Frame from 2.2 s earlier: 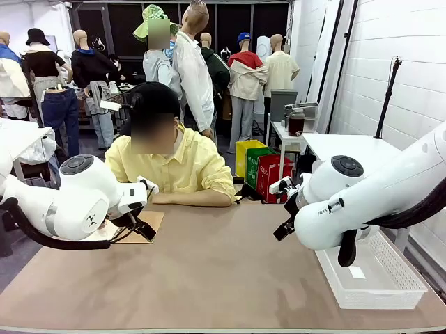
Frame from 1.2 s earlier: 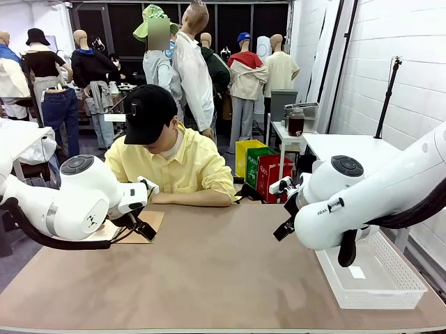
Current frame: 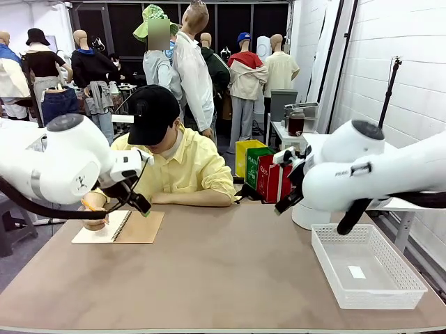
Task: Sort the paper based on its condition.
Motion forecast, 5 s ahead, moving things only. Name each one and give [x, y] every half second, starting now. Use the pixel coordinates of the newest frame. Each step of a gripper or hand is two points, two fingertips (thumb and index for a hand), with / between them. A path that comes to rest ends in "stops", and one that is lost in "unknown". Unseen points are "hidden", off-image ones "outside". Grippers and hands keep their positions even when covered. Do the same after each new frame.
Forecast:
hand on the left: [106, 219]/[104, 223] [102, 221]/[100, 227] [106, 228]/[103, 233] [107, 230]/[105, 235] [108, 230]/[105, 235] [108, 230]/[105, 235] [106, 230]/[103, 234] stops
hand on the right: [150, 194]/[146, 198] [148, 189]/[145, 196] [139, 201]/[133, 207] [131, 208]/[124, 219] [126, 208]/[116, 225] stops
robot's left gripper: [146, 214]/[123, 200] [140, 191]/[115, 178] [136, 180]/[111, 167] [134, 179]/[108, 167] [131, 182]/[104, 170] stops
robot's right gripper: [301, 197]/[281, 210] [306, 173]/[288, 186] [301, 172]/[284, 185] [294, 169]/[279, 181] stops

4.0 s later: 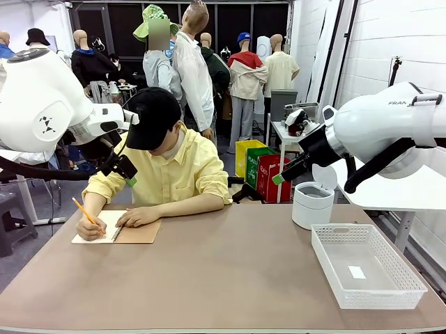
hand on the left: [104, 229]/[101, 234] [104, 229]/[101, 234] [104, 230]/[101, 234] [103, 230]/[100, 235] [102, 230]/[100, 235] [91, 227]/[87, 233] [95, 229]/[93, 234] [96, 229]/[94, 235] [96, 228]/[93, 235] [94, 228]/[91, 234] [92, 227]/[89, 234]

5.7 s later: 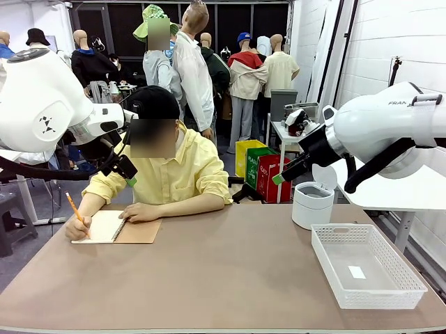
orange pencil: [78, 216] [76, 215] [75, 215] [73, 215] [70, 215] [67, 210] [99, 209] [139, 209] [168, 219] [176, 226] [176, 226]
hand on the left: [88, 227]/[86, 234] [87, 226]/[84, 233] [85, 226]/[82, 233] [83, 226]/[79, 233] [80, 226]/[76, 233] [76, 224]/[72, 229] [100, 214]/[95, 220] [119, 208]/[113, 215] [117, 220]/[109, 232] [117, 223]/[109, 238] [117, 223]/[110, 237]
hand on the right: [127, 209]/[119, 218] [127, 209]/[119, 218] [127, 209]/[119, 218] [127, 209]/[119, 218] [127, 209]/[119, 218] [127, 209]/[119, 218] [128, 206]/[125, 213] [142, 204]/[141, 210] [167, 211]/[165, 218] [159, 212]/[163, 217] [135, 218]/[134, 227]

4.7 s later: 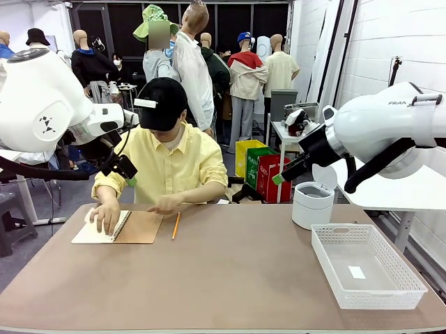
white sheet of notebook paper: [104, 224] [107, 222] [110, 218] [119, 207] [131, 196] [141, 188] [133, 196] [137, 191] [148, 185] [162, 186] [164, 186]
hand on the left: [117, 219]/[111, 235] [118, 223]/[112, 236] [127, 217]/[119, 227] [143, 204]/[136, 212] [157, 189]/[153, 198] [166, 177]/[162, 186] [143, 195]/[139, 203] [140, 189]/[137, 198] [150, 185]/[151, 193] [162, 185]/[165, 191] [161, 184]/[161, 191]
hand on the right: [148, 210]/[156, 213] [131, 221]/[127, 232] [132, 222]/[126, 232] [132, 222]/[126, 232] [132, 222]/[126, 232] [132, 222]/[126, 232] [132, 222]/[126, 232] [132, 222]/[126, 232] [149, 191]/[141, 198] [179, 191]/[174, 200] [171, 186]/[165, 191]

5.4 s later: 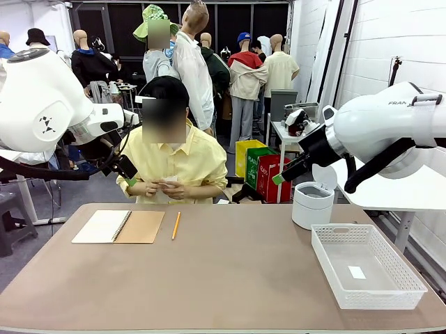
white sheet of notebook paper: [165, 186] [156, 181] [156, 180] [157, 178] [156, 178] [155, 178] [156, 178] [164, 184] [175, 194] [194, 231] [197, 261]
hand on the left: [160, 184]/[157, 191] [149, 172]/[155, 186] [152, 171]/[151, 181] [155, 170]/[148, 176] [154, 169]/[148, 175] [154, 168]/[148, 174] [152, 169]/[148, 175] [147, 178]/[146, 184] [144, 185]/[146, 191] [148, 186]/[149, 192] [150, 187]/[150, 194]
hand on the right: [165, 182]/[159, 184] [162, 178]/[155, 183] [160, 175]/[149, 181] [157, 171]/[143, 179] [157, 170]/[142, 178] [156, 170]/[141, 178] [157, 170]/[143, 179] [162, 177]/[155, 185] [168, 188]/[168, 197] [183, 228]/[187, 239] [193, 238]/[208, 248]

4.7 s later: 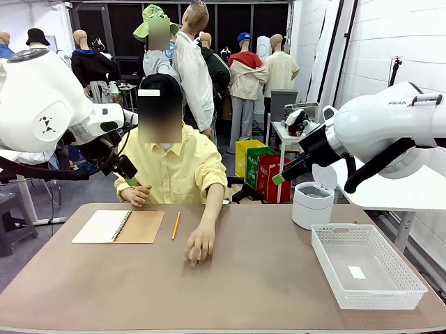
orange pencil: [176, 226] [176, 226] [176, 226] [176, 226] [176, 226] [171, 223] [137, 211] [86, 214] [94, 218] stops
white sheet of notebook paper: [198, 255] [197, 264] stops
hand on the left: [151, 186]/[149, 193] [150, 188]/[150, 194] [142, 183]/[148, 191] [146, 185]/[149, 193] [163, 198]/[162, 206] [171, 216]/[175, 226] [148, 208]/[145, 215] [104, 223]/[101, 228] [108, 228]/[105, 233] stops
hand on the right: [186, 255]/[192, 265] [198, 226]/[218, 236] [176, 202]/[183, 207] outside outside outside outside outside outside outside outside
robot's right gripper: [292, 166]/[279, 179] [292, 166]/[279, 179] [292, 166]/[279, 179] [292, 166]/[279, 179] [276, 170]/[264, 185] [238, 179]/[230, 197] [226, 181]/[219, 202] [226, 181]/[219, 201] [207, 207]/[204, 230] [197, 230]/[196, 254] [197, 232]/[196, 255]

